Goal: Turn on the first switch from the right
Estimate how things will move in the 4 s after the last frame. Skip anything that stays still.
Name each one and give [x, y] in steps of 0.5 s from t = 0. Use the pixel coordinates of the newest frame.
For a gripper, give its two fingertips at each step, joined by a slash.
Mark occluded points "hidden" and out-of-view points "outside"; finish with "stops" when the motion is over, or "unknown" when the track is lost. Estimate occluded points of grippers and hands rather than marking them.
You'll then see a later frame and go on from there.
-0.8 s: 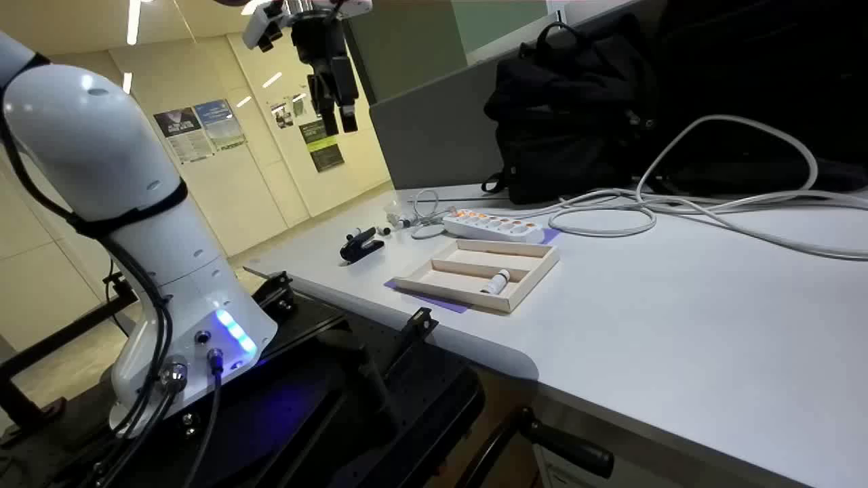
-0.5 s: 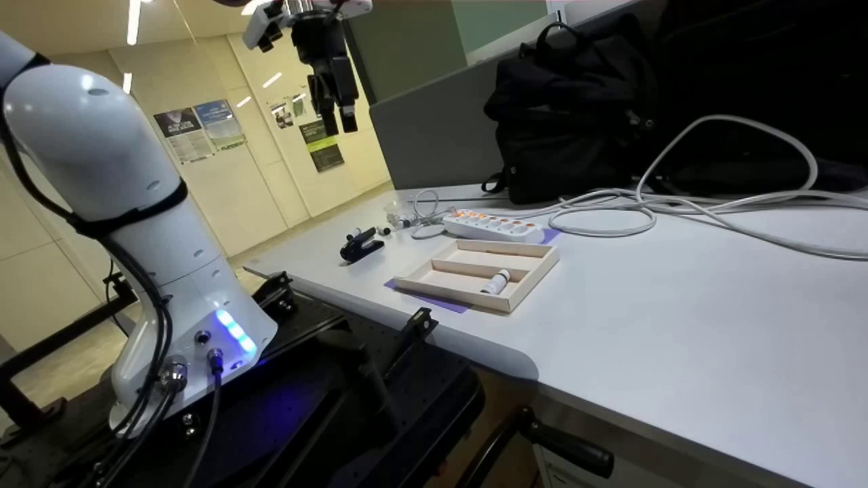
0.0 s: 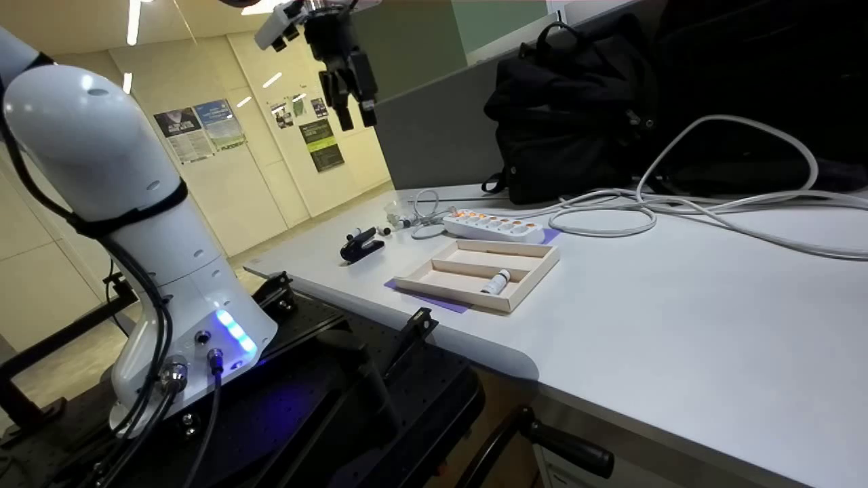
robot gripper: [347, 130]/[370, 126] [431, 99]/[462, 90] [483, 80]/[518, 68] [497, 123]/[523, 117] [513, 189]/[525, 187] [524, 215]/[530, 213] [527, 210]/[532, 209] [528, 200]/[533, 199] [529, 190]/[534, 188]

